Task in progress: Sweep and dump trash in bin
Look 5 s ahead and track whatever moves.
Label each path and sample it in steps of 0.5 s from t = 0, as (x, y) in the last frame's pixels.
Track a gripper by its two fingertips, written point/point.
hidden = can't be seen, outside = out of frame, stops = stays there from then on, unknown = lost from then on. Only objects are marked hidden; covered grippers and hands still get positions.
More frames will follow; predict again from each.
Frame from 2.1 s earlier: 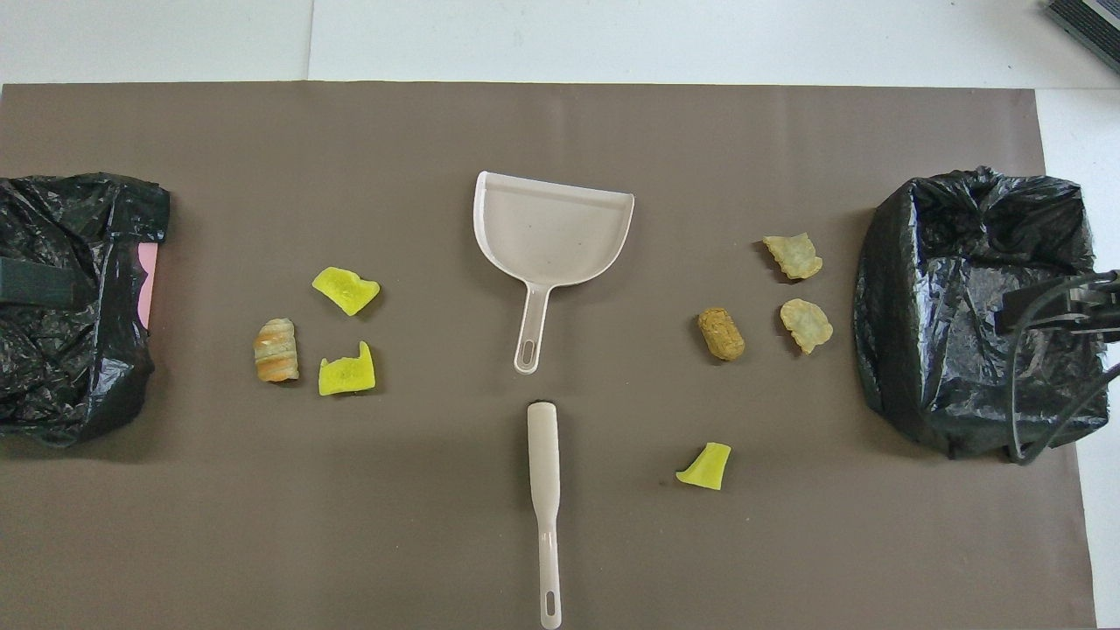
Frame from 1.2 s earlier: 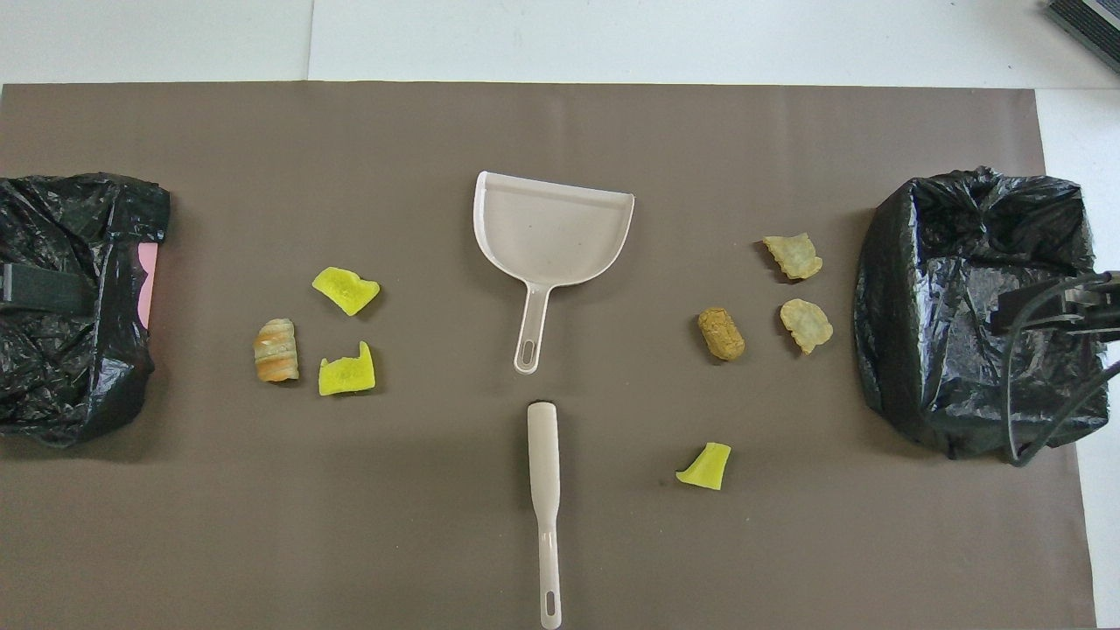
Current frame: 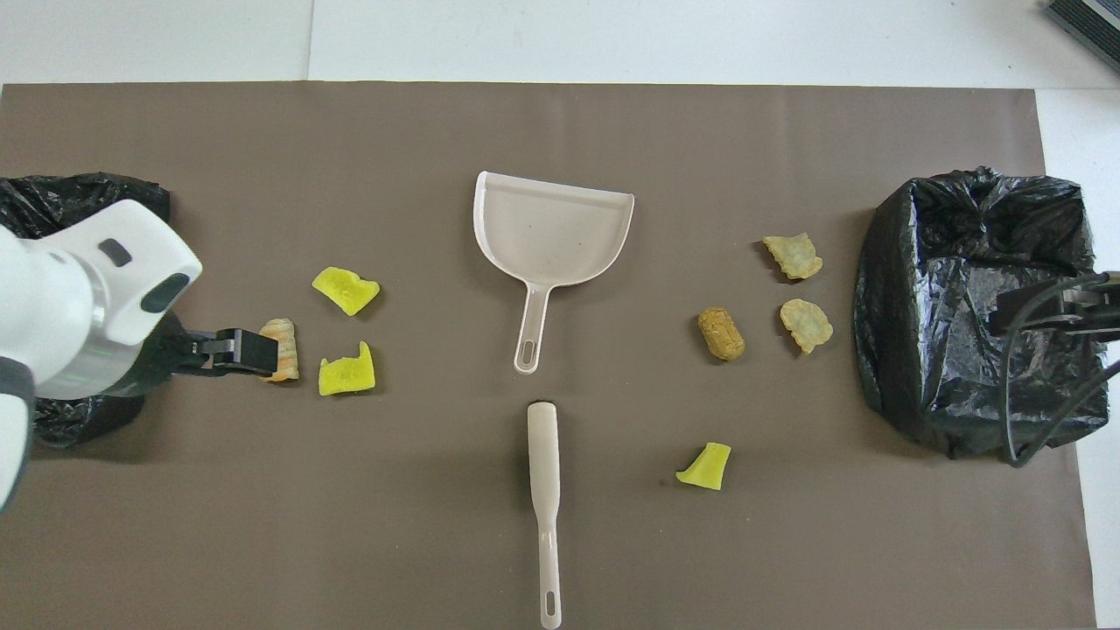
beige hand brush: (546, 508) (546, 508) (546, 508) (546, 508) (546, 508) (546, 508) (548, 508) (547, 508) (526, 500) (501, 503) (436, 508)
robot's left gripper: (259, 363)/(165, 368) (414, 424)/(327, 428) (533, 500)/(454, 499) (582, 552)/(514, 550) (585, 554)/(517, 552) (586, 563)/(520, 560) (588, 557)/(525, 555) (555, 552)/(537, 550) (524, 546)/(505, 544) (498, 566)/(478, 562) (434, 595)/(412, 591)
robot's right gripper: (1100, 328)/(998, 323) (1091, 328)/(990, 325) (1041, 324)/(946, 324) (961, 307)/(875, 313) (859, 283)/(780, 290) (767, 265)/(692, 267) (683, 280)/(612, 277) (609, 302)/(542, 293) (566, 320)/(503, 308) (545, 324)/(510, 319) (543, 323)/(514, 319)

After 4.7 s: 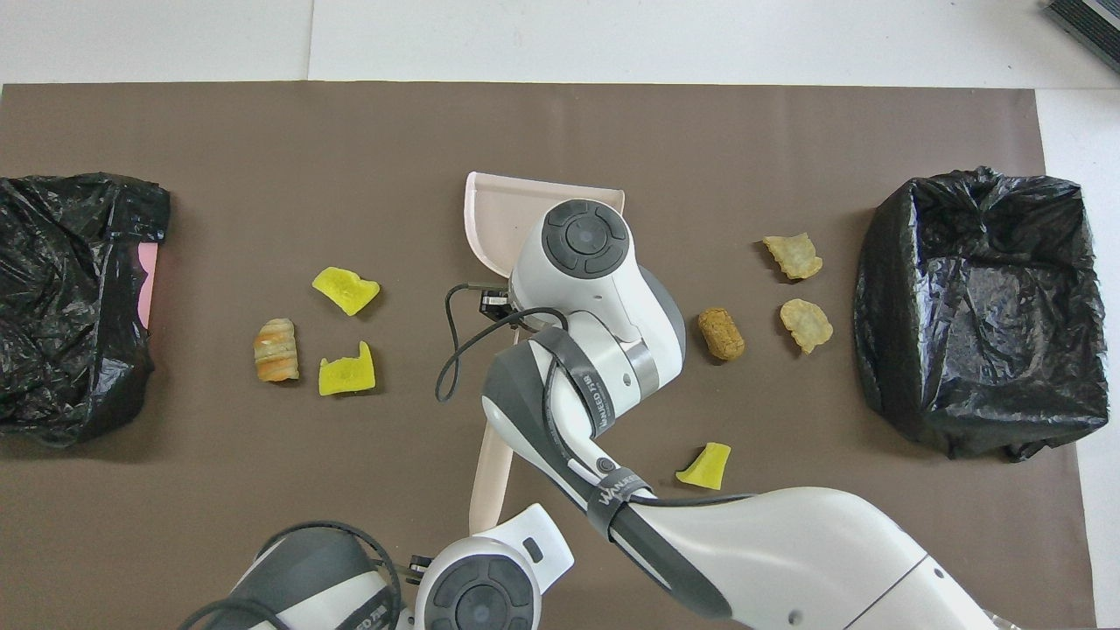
beige dustpan: (541, 247) (536, 246) (528, 238) (530, 243) (557, 296) (583, 363) (586, 386) (575, 380) stops
beige hand brush: (487, 508) (398, 509) (294, 464) (196, 391) (185, 382) (238, 389) (323, 383) (413, 397) (482, 421) (463, 447) (424, 499)
striped bread piece: (277, 350) (277, 350) (277, 350) (277, 350) (277, 350) (287, 348) (358, 341) (446, 347) (526, 377) (560, 392) (560, 392)
yellow sponge piece: (347, 290) (347, 290) (347, 290) (347, 290) (347, 290) (347, 290) (375, 284) (429, 276) (448, 278) stops
yellow sponge piece: (347, 371) (347, 371) (347, 371) (347, 371) (347, 371) (349, 372) (380, 384) (415, 397) (432, 429) hidden (413, 460)
robot's left gripper: (479, 577)/(458, 573) (400, 601)/(377, 597) (295, 517)/(272, 520) (203, 422)/(181, 428) (202, 436)/(181, 441) (254, 428)/(235, 433) (346, 412)/(327, 416) (431, 438)/(412, 440) (497, 467)/(478, 467) (493, 483)/(474, 488) (451, 528)/(434, 540)
robot's right gripper: (538, 323)/(517, 320) (540, 322)/(517, 320) (534, 317)/(512, 319) (597, 306)/(578, 317) (640, 322)/(630, 341) (675, 352)/(675, 374) (678, 361)/(680, 383) (664, 354)/(666, 375) stops

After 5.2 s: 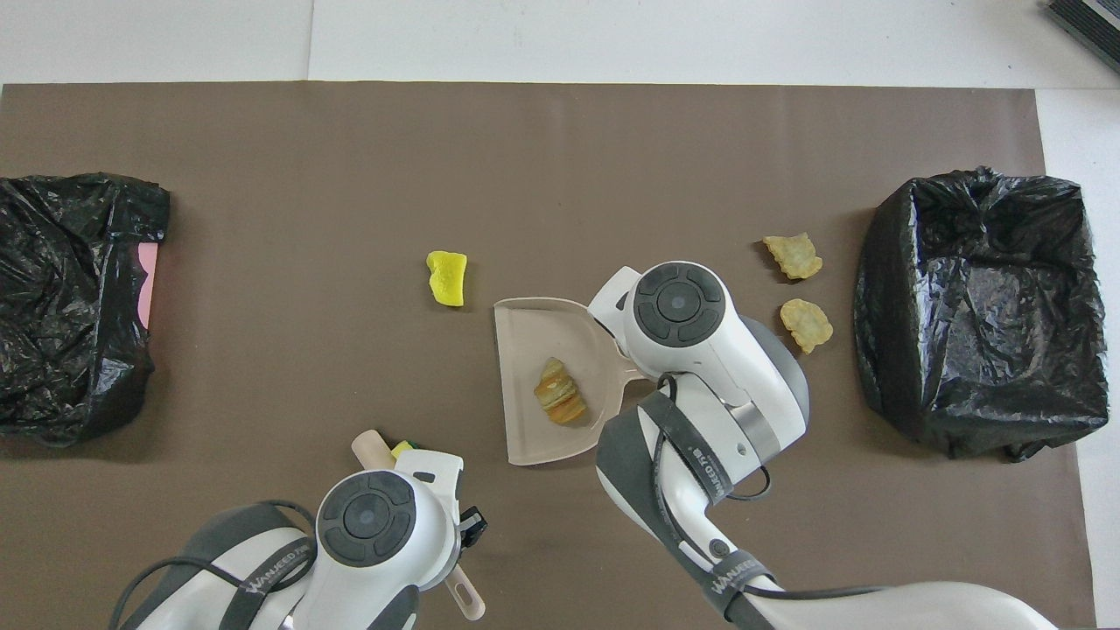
beige dustpan: (571, 376) (571, 376) (571, 376) (571, 376) (571, 376) (567, 380) (567, 380) (567, 380) (574, 375) (608, 359) (677, 341)
beige hand brush: (417, 522) (447, 475) (482, 426) (488, 417) (419, 352) (377, 288) (393, 314) (466, 385) (489, 409) (449, 391) (449, 461)
striped bread piece: (560, 392) (560, 392) (560, 392) (560, 392) (560, 392) (555, 394) (555, 394) (570, 408) (567, 404) (606, 389) (681, 371)
yellow sponge piece: (448, 278) (448, 278) (448, 278) (448, 278) (448, 278) (448, 279) (457, 296) (534, 359) (563, 381) (585, 364) (655, 347)
yellow sponge piece: (413, 460) (442, 417) (498, 358) (525, 348) (527, 347) (532, 343) (532, 343) (574, 362) (589, 364) (604, 336) (668, 317)
robot's left gripper: (454, 550)/(437, 563) (488, 501)/(473, 514) (519, 454)/(503, 463) (513, 462)/(493, 465) (420, 398)/(400, 394) (368, 329)/(351, 321) (379, 353)/(363, 343) (459, 434)/(443, 424) (479, 456)/(463, 446) (440, 437)/(421, 430) (443, 511)/(422, 508)
robot's right gripper: (662, 353)/(664, 374) (662, 353)/(664, 374) (662, 353)/(664, 374) (662, 353)/(664, 374) (664, 356)/(665, 377) (664, 379)/(661, 400) (664, 379)/(660, 401) (664, 379)/(661, 401) (668, 376)/(664, 398) (702, 356)/(700, 378) (774, 326)/(775, 349)

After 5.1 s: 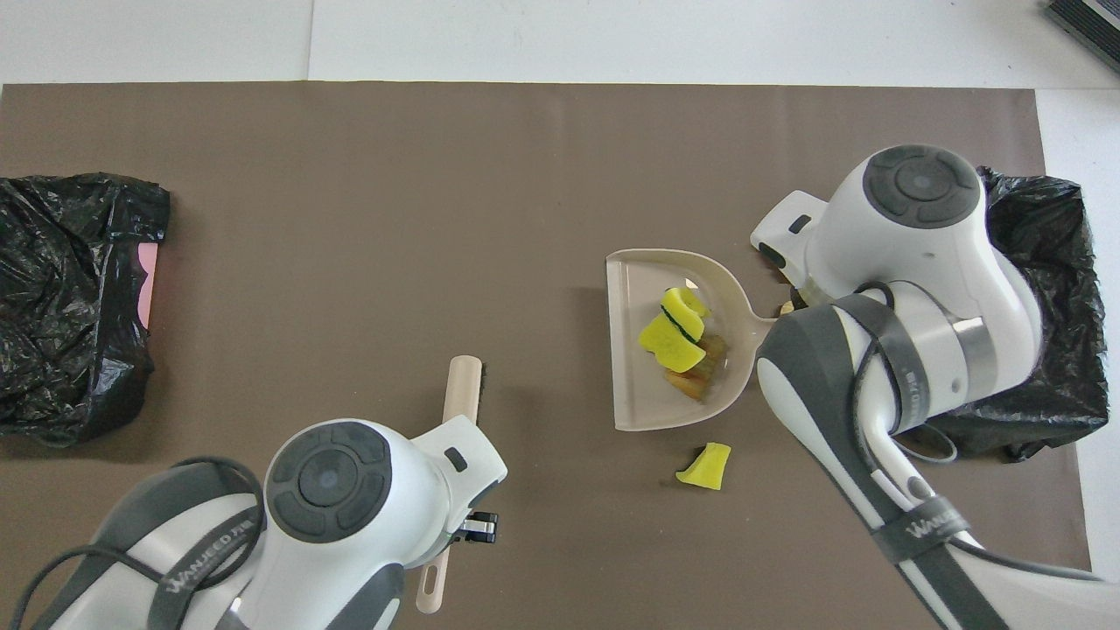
beige dustpan: (691, 338) (811, 327) (956, 331) (1054, 317) (1110, 293) (1115, 297) (1112, 299) (1114, 289) (1116, 277) (1067, 276) (992, 275)
beige hand brush: (450, 478) (502, 507) (524, 508) (529, 493) (533, 490) stops
striped bread piece: (697, 367) (820, 358) (965, 363) (1061, 355) (1102, 343) (1065, 367) (1039, 380) stops
yellow sponge piece: (670, 343) (797, 332) (947, 335) (1045, 324) (1085, 307) (1026, 337) (995, 363) stops
yellow sponge piece: (683, 313) (810, 298) (960, 299) (1059, 287) (1106, 271) (1048, 286) (1016, 301) (1010, 282) (1004, 257) hidden hidden
robot's left gripper: (454, 525)/(433, 523) (516, 551)/(496, 551) (534, 544)/(515, 544) (542, 533)/(523, 533) (546, 534)/(528, 535) (562, 524)/(517, 528) (521, 453)/(453, 466) (420, 382)/(352, 400) (289, 348)/(216, 362) (175, 332)/(91, 341) (96, 298)/outside
robot's right gripper: (794, 318)/(796, 341) (926, 281)/(933, 305) (1083, 273)/(1096, 297) outside outside outside outside outside outside outside outside

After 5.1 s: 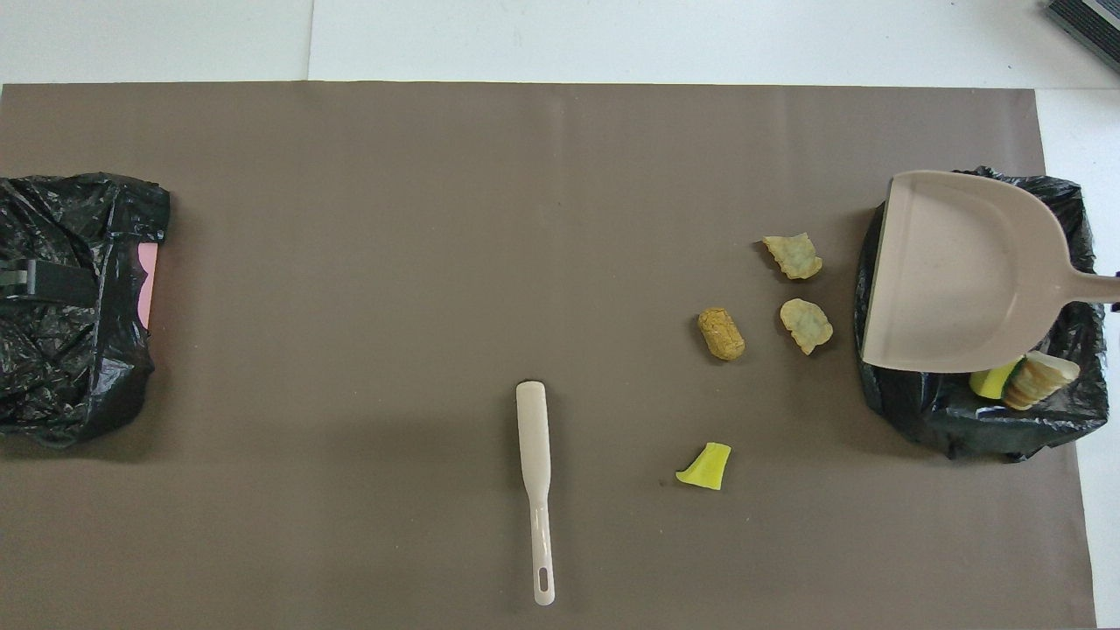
beige dustpan: (977, 275) (844, 244) (751, 238) (666, 235) (589, 243) (560, 246) stops
robot's left gripper: (79, 295)/outside (55, 308)/outside (66, 310)/outside (66, 311)/outside (66, 311)/outside (66, 311)/outside (66, 311)/outside (66, 311)/outside (66, 311)/outside (72, 307)/outside (161, 266)/(59, 260)
robot's right gripper: outside (947, 307)/(930, 328) (812, 336)/(787, 344) (685, 328)/(660, 328) (599, 326)/(576, 324) (566, 317)/(545, 316) (583, 309)/(523, 308) (592, 381)/(520, 383) (594, 507)/(523, 513) (577, 546)/(510, 553) (570, 540)/(523, 545)

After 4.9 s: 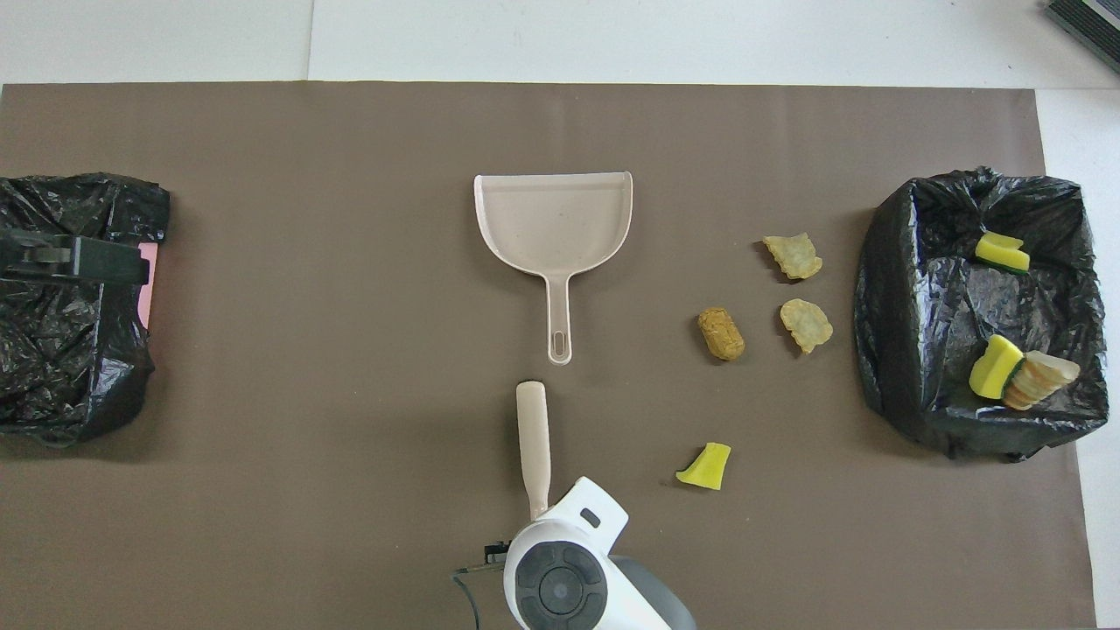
beige dustpan: (555, 243) (555, 243) (555, 243) (555, 243) (555, 243) (555, 243) (552, 229) (546, 205) (514, 226) (521, 304) (520, 334)
beige hand brush: (537, 486) (537, 486) (541, 483) (599, 475) (713, 450) (812, 405) (851, 376) (855, 357) (809, 350) (744, 366) (695, 382)
brown nugget: (721, 333) (721, 333) (721, 333) (721, 333) (721, 333) (721, 333) (721, 333) (721, 333) (716, 333) (675, 342) (625, 348)
pale oval chip: (805, 324) (805, 324) (805, 324) (805, 324) (805, 324) (805, 324) (805, 324) (804, 323) (768, 318) (705, 329) (656, 340)
pale angular chip: (793, 256) (793, 256) (793, 256) (793, 256) (793, 256) (793, 256) (793, 256) (791, 255) (762, 242) (753, 236) (753, 236)
robot's left gripper: (139, 270)/(35, 266) (302, 230)/(214, 227) (450, 246)/(375, 241) (550, 261)/(481, 258) (571, 281)/(504, 278) (589, 323)/(526, 317) (569, 334)/(534, 331) (513, 300)/(492, 292) (434, 300)/(419, 282) (418, 349)/(410, 328) (414, 381)/(407, 360)
robot's right gripper: (572, 541)/(521, 546) (557, 535)/(527, 537) (551, 527)/(533, 528) (604, 521)/(585, 519) (718, 504)/(697, 500) (835, 444)/(814, 443) (891, 417)/(870, 418) (873, 397)/(854, 399) (827, 389)/(809, 392) (764, 408)/(746, 410) (700, 425)/(683, 426)

